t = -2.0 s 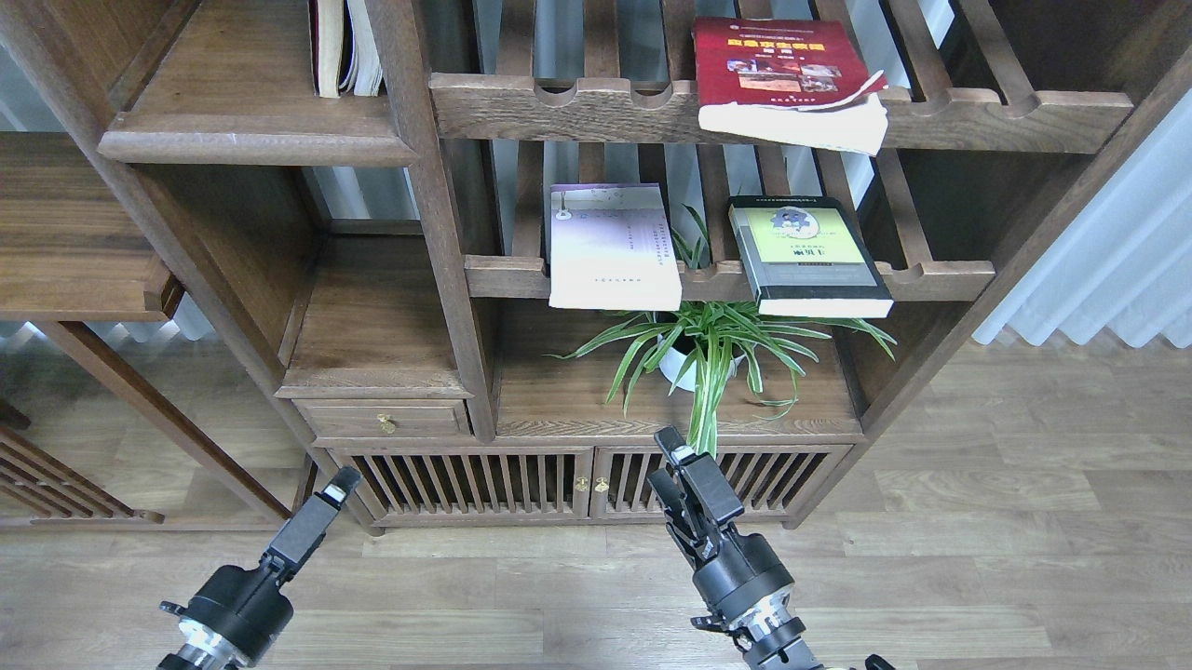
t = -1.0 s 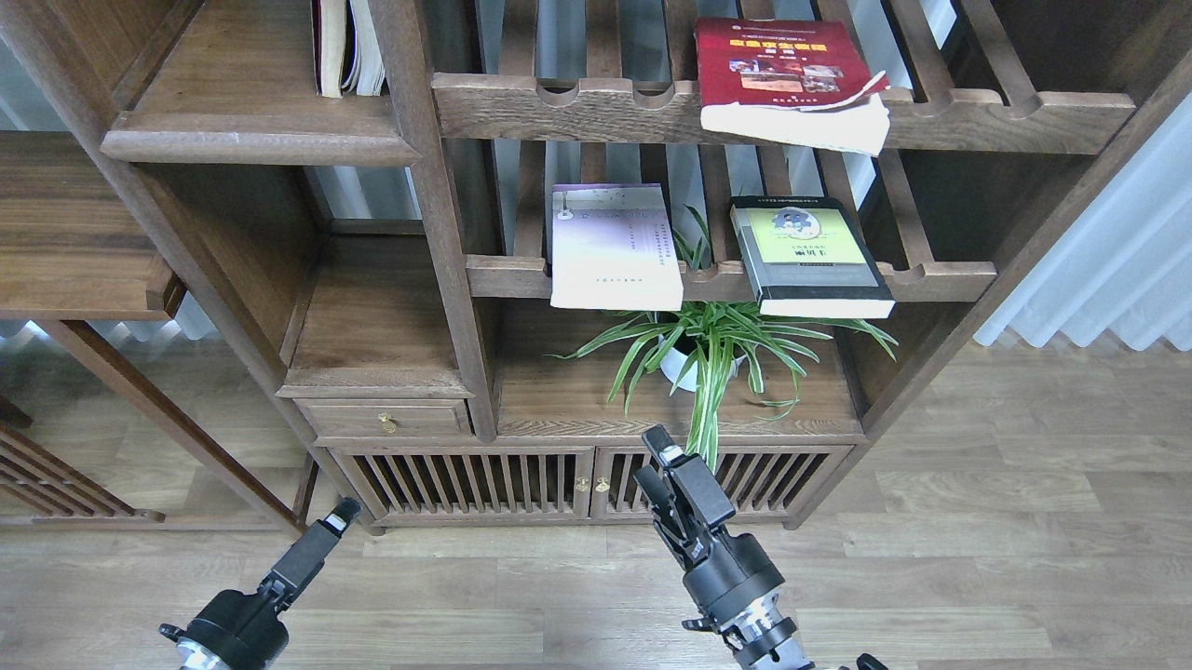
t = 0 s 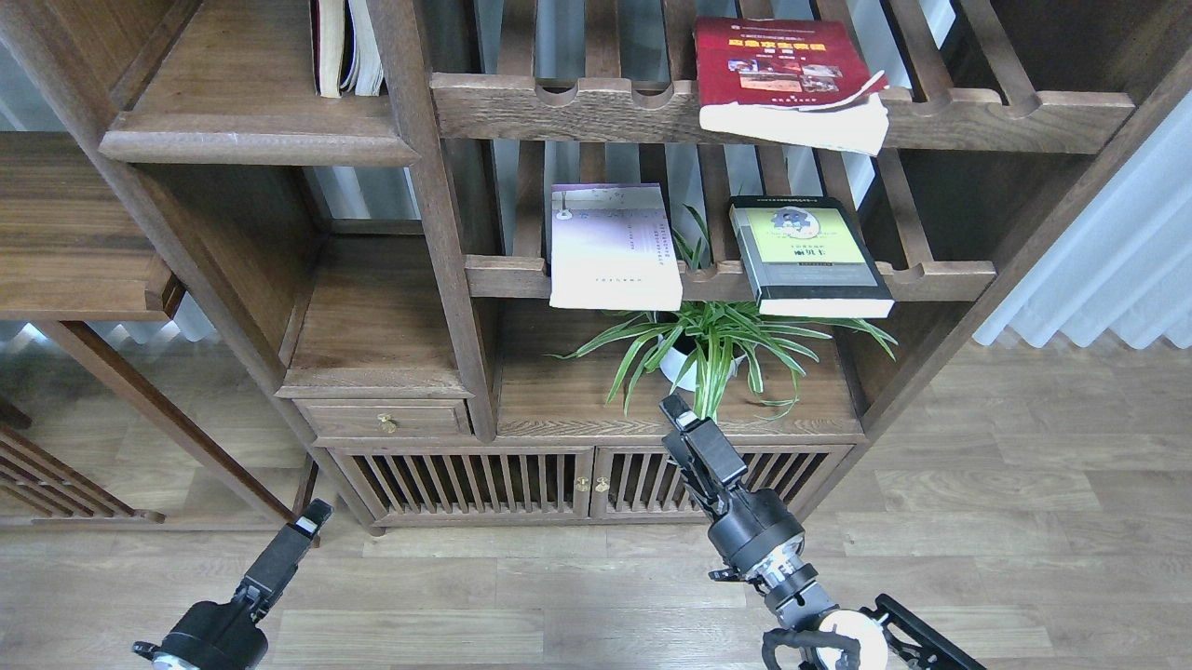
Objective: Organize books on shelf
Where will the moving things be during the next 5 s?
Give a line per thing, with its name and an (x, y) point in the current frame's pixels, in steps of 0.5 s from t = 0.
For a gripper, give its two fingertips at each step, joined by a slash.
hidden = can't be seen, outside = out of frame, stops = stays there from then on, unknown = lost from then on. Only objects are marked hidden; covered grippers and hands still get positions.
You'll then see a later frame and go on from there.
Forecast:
robot's left gripper: (289, 494)/(358, 542) (286, 497)/(356, 545) (287, 499)/(357, 547) (285, 507)/(356, 553) (283, 509)/(353, 555) (284, 511)/(355, 556) (285, 518)/(356, 564) (288, 521)/(359, 565) stops
robot's right gripper: (700, 398)/(633, 441) (730, 389)/(656, 416) (790, 358)/(711, 367) (812, 331)/(733, 334) (824, 314)/(745, 318) (835, 305)/(756, 307) (830, 315)/(753, 320) (837, 301)/(761, 305) (840, 295)/(770, 297) (836, 287)/(789, 287) (834, 286)/(794, 285)

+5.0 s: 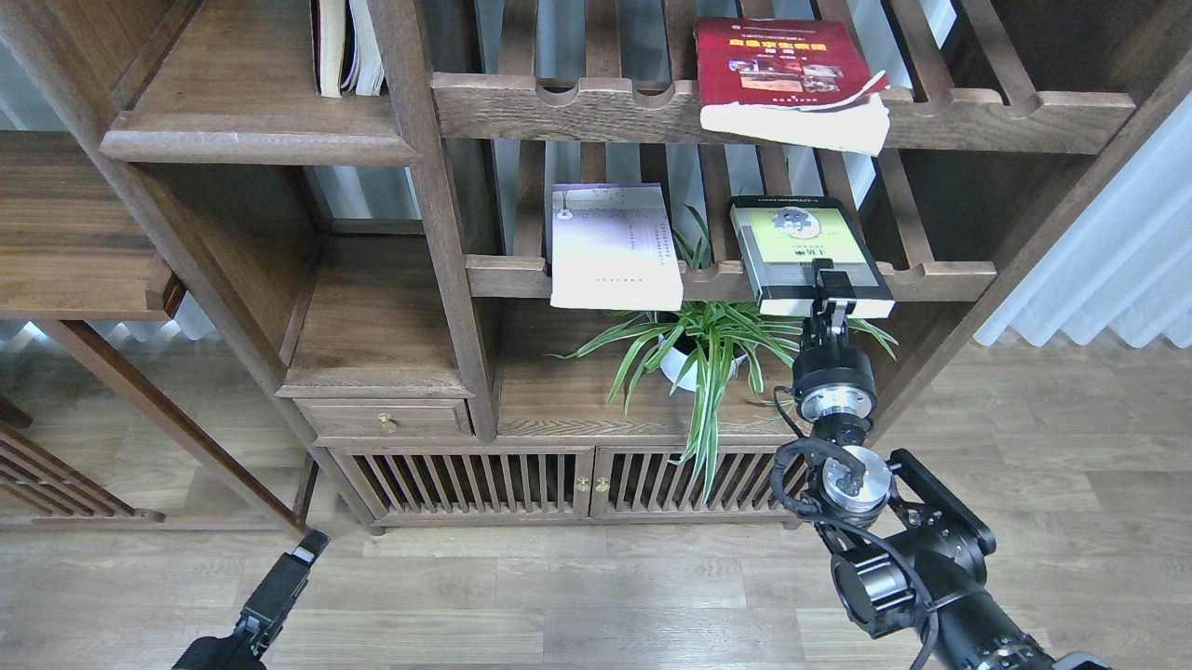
green and black book: (810, 255) (810, 255) (806, 244) (800, 239) (761, 253) (709, 323) (633, 412) (563, 474) (552, 513) (535, 532) (528, 540)
robot's left gripper: (285, 528)/(356, 572) (283, 528)/(355, 573) (282, 531)/(354, 575) (288, 532)/(359, 576) (288, 532)/(359, 577) (294, 534)/(365, 579) (296, 529)/(369, 570) (362, 524)/(425, 583) (389, 504)/(453, 563) (415, 502)/(479, 560) (423, 499)/(485, 555)
robot's right gripper: (834, 286)/(794, 286) (824, 285)/(800, 284) (809, 277)/(806, 277) (802, 275)/(800, 275) (773, 276)/(770, 276) (720, 368)/(717, 368) (659, 452)/(656, 453) (589, 513)/(586, 515) (583, 544)/(580, 546) (566, 563)/(563, 565) (563, 567)/(560, 570)

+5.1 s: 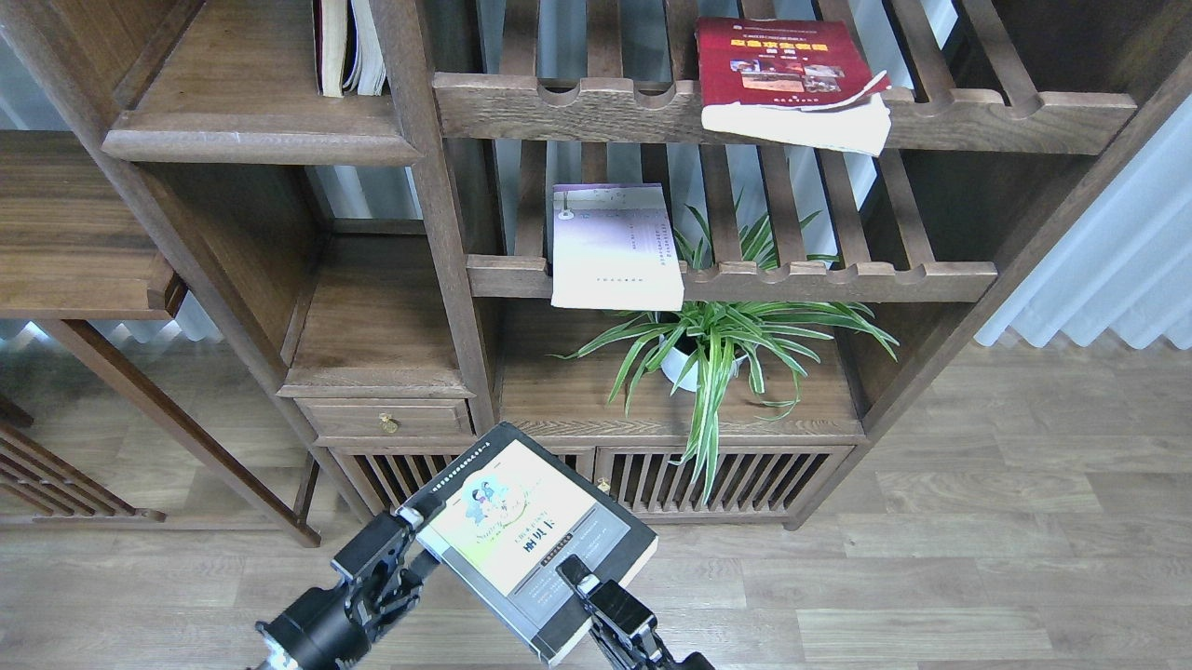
green and black book: (527, 540) (529, 542) (529, 542) (529, 546) (523, 551) (471, 542) (337, 499) (269, 424) (192, 328) (116, 231) (66, 45)
robot's left gripper: (424, 488)/(486, 544) (451, 485)/(506, 537) (484, 527)/(522, 567) (491, 532)/(514, 554) (494, 543)/(499, 547) (465, 540)/(470, 544) (318, 491)/(323, 496) (279, 534)/(282, 541) (118, 365)/(123, 372) (66, 196)/(74, 205) outside
robot's right gripper: (563, 567)/(560, 570) (564, 569)/(561, 572) (564, 569)/(561, 572) (566, 572)/(562, 575) (567, 573)/(560, 579) (601, 558)/(533, 622) (607, 554)/(538, 616) (609, 547)/(541, 609) stops

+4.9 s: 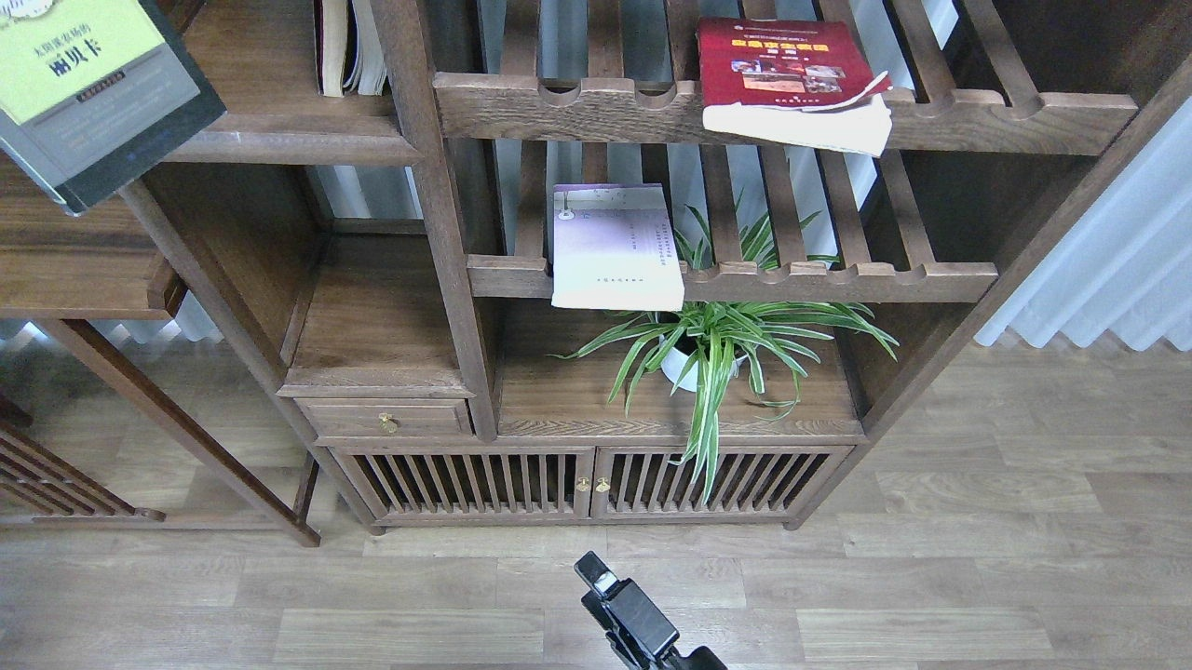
green and black book: (65, 52) (79, 13) (121, 6) (159, 3) (225, 6) (272, 8) (282, 9) (290, 9) (286, 34) stops
robot's right gripper: (615, 549)/(548, 610) (616, 548)/(549, 609) (616, 545)/(549, 605) (621, 517)/(553, 575) (626, 487)/(558, 542) (626, 481)/(557, 536) (626, 472)/(557, 527) (626, 466)/(557, 520) (626, 463)/(556, 517) (626, 433)/(556, 485) (617, 351)/(545, 405)

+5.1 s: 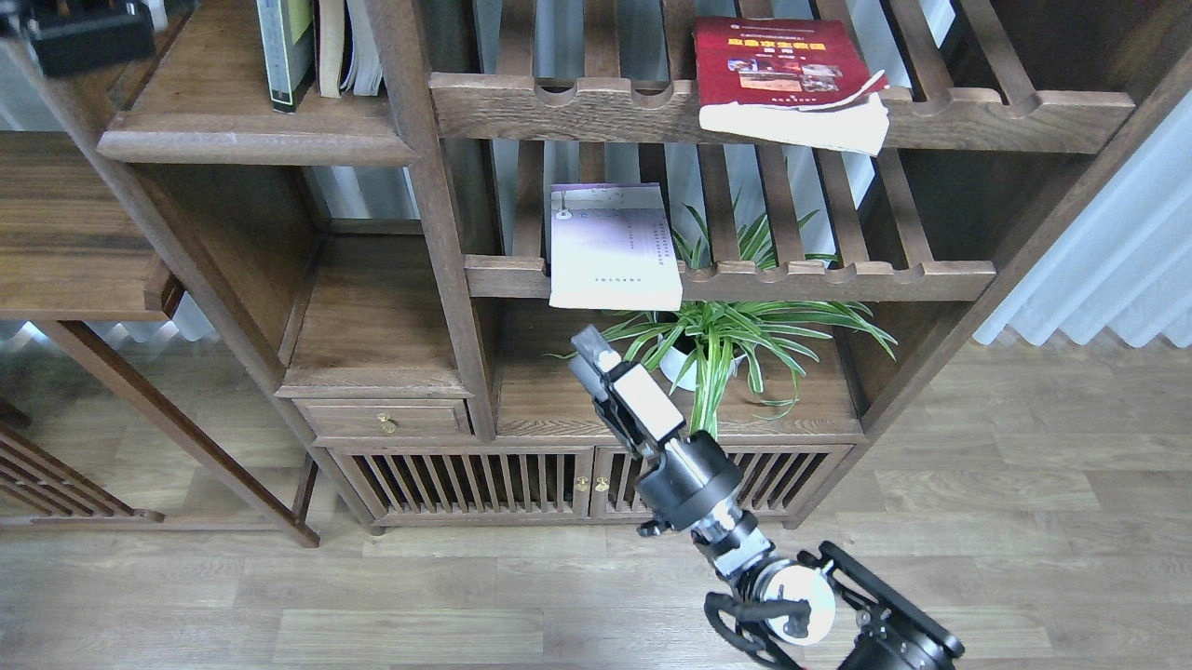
red book: (788, 82) (788, 82) (788, 82) (788, 82) (788, 82) (788, 82) (788, 82) (789, 80) (791, 76) (771, 106) (695, 221)
robot's left gripper: outside (78, 76)/(112, 183) (100, 216)/(137, 308) (90, 211)/(131, 303) (93, 211)/(134, 303) (94, 209)/(137, 301) (101, 213)/(144, 304) (101, 213)/(145, 304) (102, 213)/(145, 304) (116, 220)/(160, 309) (167, 275)/(232, 352)
robot's right gripper: (613, 335)/(541, 389) (712, 230)/(630, 269) (777, 137)/(685, 171) (786, 105)/(690, 140) (791, 89)/(697, 123) (814, 89)/(721, 119) (825, 86)/(735, 113) (826, 82)/(747, 105) (808, 77)/(767, 88) (785, 133)/(781, 134) (680, 294)/(676, 295)

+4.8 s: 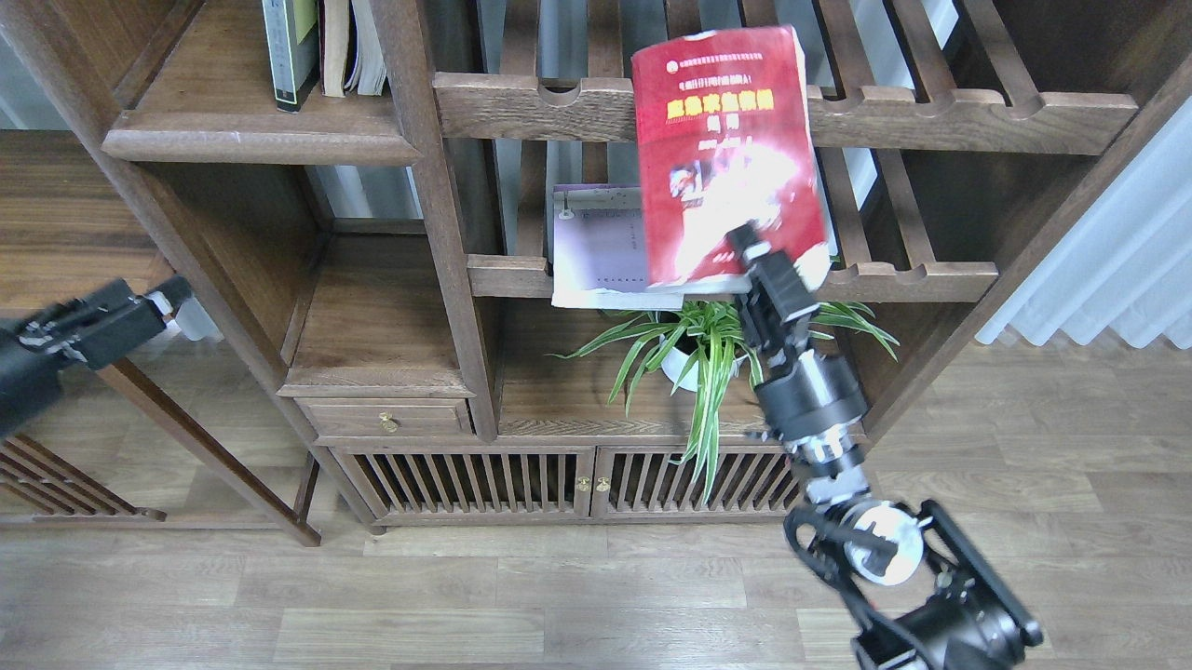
red book: (730, 160) (648, 304) (587, 347) (526, 391) (499, 415) (494, 445) (495, 447) (495, 453) (495, 459) (492, 466) (484, 471)
robot's left gripper: (142, 245)/(197, 329) (209, 323)/(274, 394) (251, 330)/(326, 385) (314, 339)/(385, 388) (389, 380)/(455, 431) (469, 416)/(522, 460) (427, 377)/(489, 420) (397, 383)/(461, 425) (447, 395)/(492, 429) (481, 419)/(487, 424) (451, 451)/(455, 454)
robot's right gripper: (718, 240)/(714, 241) (643, 338)/(640, 340) (577, 391)/(574, 393) (515, 435)/(513, 437) (488, 464)/(486, 466) (472, 487)/(470, 489) (473, 495)/(470, 497) (471, 503)/(469, 505) (470, 510)/(468, 512) (464, 521)/(462, 523) (498, 498)/(496, 501)

